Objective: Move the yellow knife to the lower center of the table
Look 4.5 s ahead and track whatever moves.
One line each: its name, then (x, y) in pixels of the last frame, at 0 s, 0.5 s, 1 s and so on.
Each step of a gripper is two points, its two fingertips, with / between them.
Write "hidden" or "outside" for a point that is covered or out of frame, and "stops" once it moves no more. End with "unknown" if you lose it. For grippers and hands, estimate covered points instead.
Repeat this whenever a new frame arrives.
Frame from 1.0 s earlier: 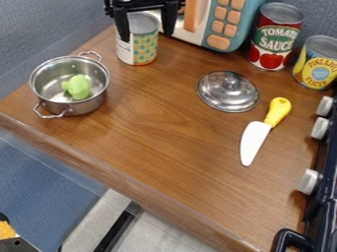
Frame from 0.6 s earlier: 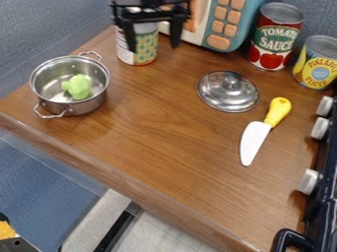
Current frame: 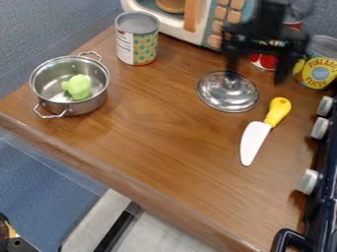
toy knife with yellow handle and white blade: (263, 131) (263, 131) (266, 132) (268, 120) (258, 99) (234, 97) (194, 115) (167, 132) (160, 158) (159, 163)
black robot gripper: (230, 75)/(279, 84) (257, 108)/(301, 119) (266, 118)/(300, 129) (264, 107)/(293, 113) (251, 83)/(276, 86) (209, 80)/(231, 72) (162, 109)/(174, 94) (134, 128)/(146, 112) (130, 153)/(143, 137) (126, 159)/(142, 140)

